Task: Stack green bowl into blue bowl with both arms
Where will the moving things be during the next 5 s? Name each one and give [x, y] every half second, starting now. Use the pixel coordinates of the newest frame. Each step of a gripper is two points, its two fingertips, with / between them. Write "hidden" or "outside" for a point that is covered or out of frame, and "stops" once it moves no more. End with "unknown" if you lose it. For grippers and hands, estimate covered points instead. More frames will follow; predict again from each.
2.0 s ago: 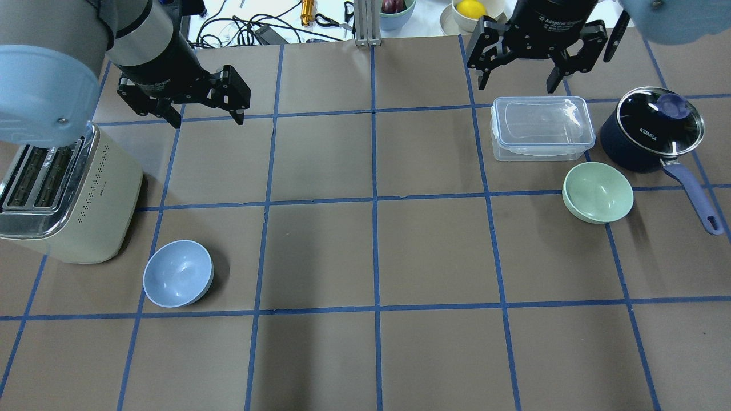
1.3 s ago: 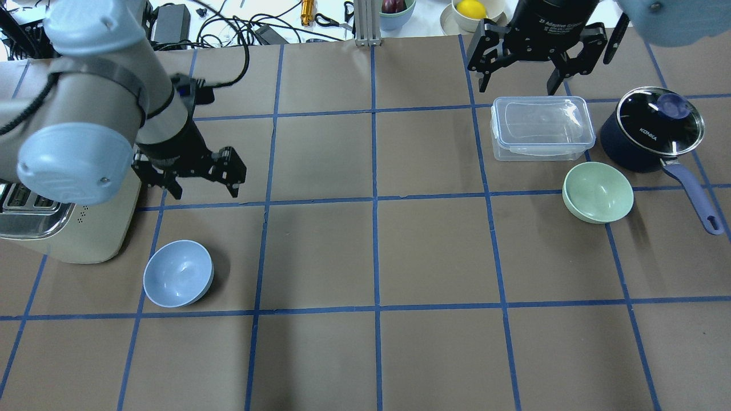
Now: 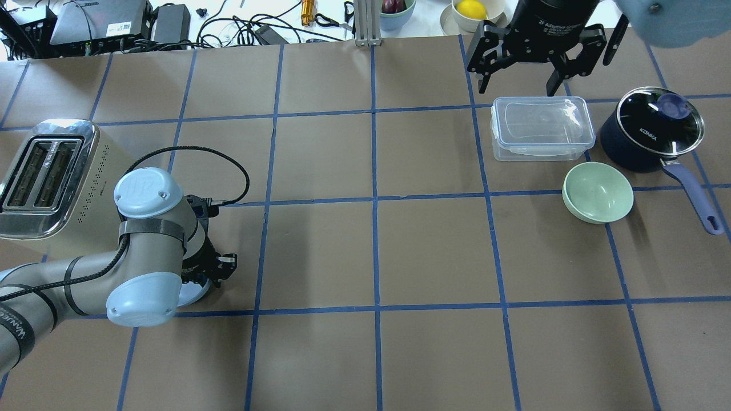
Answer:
blue bowl: [178, 274] [210, 239] [313, 192] [342, 180] [358, 176] [362, 175] stops
green bowl: [597, 192] [597, 192] [597, 192] [597, 192] [597, 192] [597, 192] [597, 192] [597, 192] [597, 191] [590, 184] [531, 171]
robot's left gripper: [205, 283]/[221, 282] [233, 238]/[235, 237] [342, 184]/[344, 183] [379, 168]/[381, 168] [385, 163]/[388, 162] [358, 142]/[389, 136] [265, 115]/[311, 111] [163, 114]/[218, 116] [167, 116]/[226, 112] [157, 108]/[217, 108] [155, 110]/[215, 109]
robot's right gripper: [483, 88]/[545, 92] [484, 87]/[547, 90] [484, 89]/[546, 92] [485, 89]/[547, 92] [509, 95]/[570, 95] [576, 131]/[632, 132] [609, 176]/[655, 175] [611, 190]/[649, 191] [619, 194]/[633, 195] [618, 189]/[620, 189] [560, 174]/[562, 174]

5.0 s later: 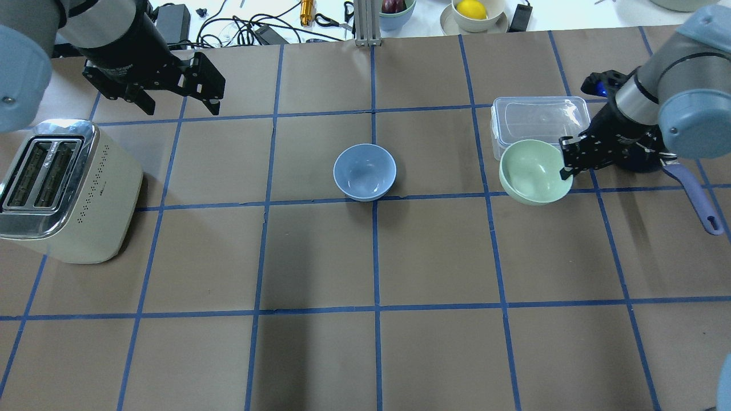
green bowl: [536, 172] [449, 152] [381, 139] [367, 152] [364, 160] [364, 165] stops
robot's right gripper: [565, 175]/[567, 175] [468, 153]/[470, 153] [408, 147]/[410, 148] [396, 158]/[398, 159] [393, 166]/[395, 167] [390, 155]/[416, 160] [414, 122]/[463, 129] [435, 87]/[492, 91] [453, 129]/[514, 131] [475, 137]/[537, 136] [509, 111]/[572, 109]

